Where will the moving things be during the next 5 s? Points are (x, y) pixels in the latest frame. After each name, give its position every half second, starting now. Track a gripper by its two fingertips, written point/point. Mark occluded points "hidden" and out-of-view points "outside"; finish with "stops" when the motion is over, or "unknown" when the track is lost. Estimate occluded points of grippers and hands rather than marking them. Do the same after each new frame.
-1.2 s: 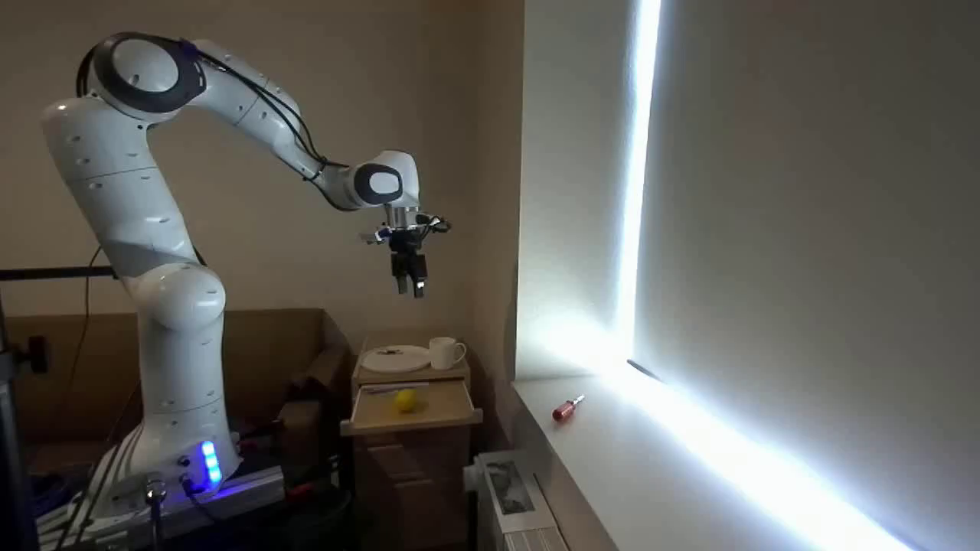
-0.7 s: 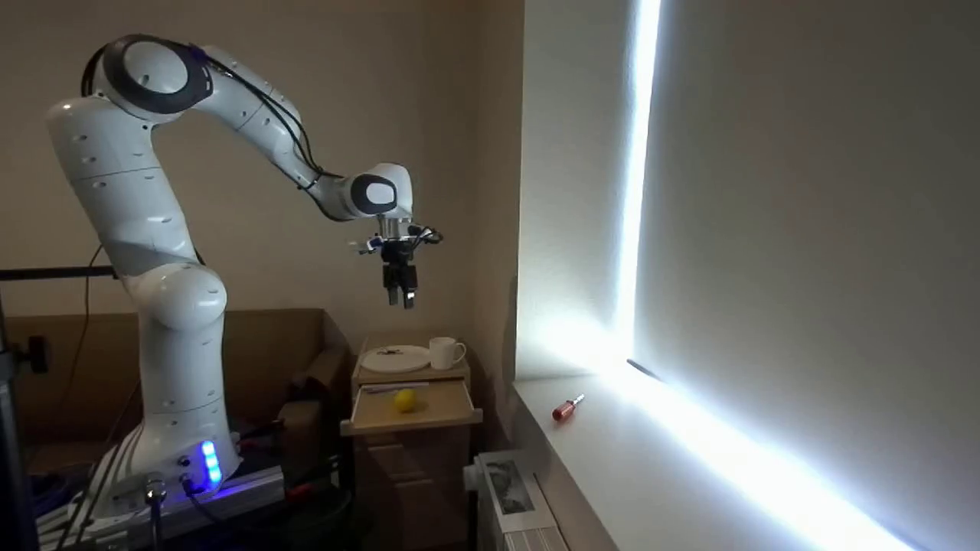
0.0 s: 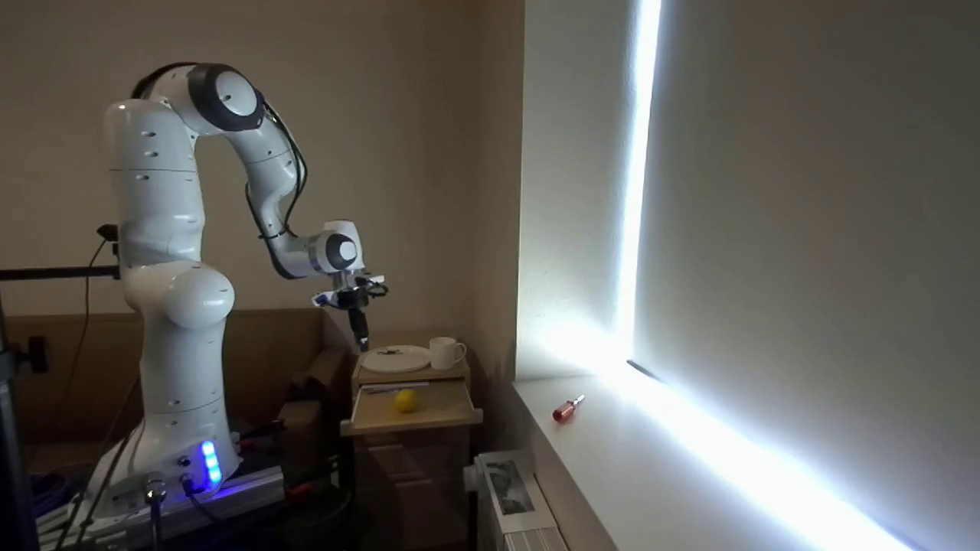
yellow lemon: (404, 401) (404, 401) (404, 401) (404, 401) (404, 401) (407, 401) (410, 401) (405, 385) (389, 338) (381, 333) (378, 335)
gripper: (366, 349)/(360, 343) (375, 367)/(377, 359) (373, 377)/(382, 367) (391, 391)/(409, 381) (388, 403)/(408, 395) (396, 408)/(416, 398) (400, 407)/(417, 399) (397, 401)/(411, 393) (382, 346)/(391, 337) (376, 340)/(384, 331) (372, 340)/(381, 330)

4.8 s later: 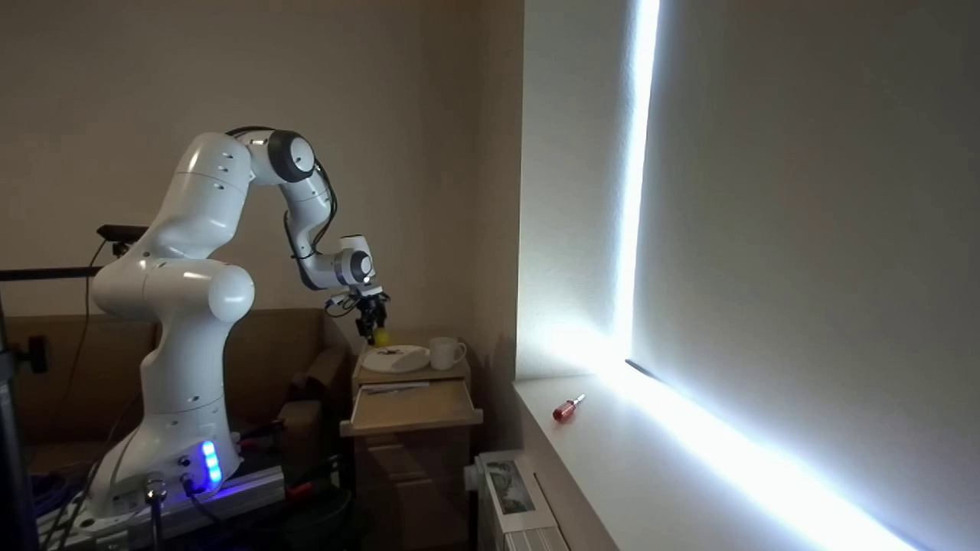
yellow lemon: (380, 338) (375, 331) (378, 337) (391, 347) stops
gripper: (373, 344)/(382, 334) (370, 338)/(381, 328) (371, 343)/(385, 334) (384, 351)/(400, 342) (385, 357)/(403, 349) (381, 357)/(404, 349) (388, 339)/(411, 331) (388, 371)/(416, 371) (389, 418)/(420, 424) (403, 435)/(431, 440) (400, 432)/(420, 441)

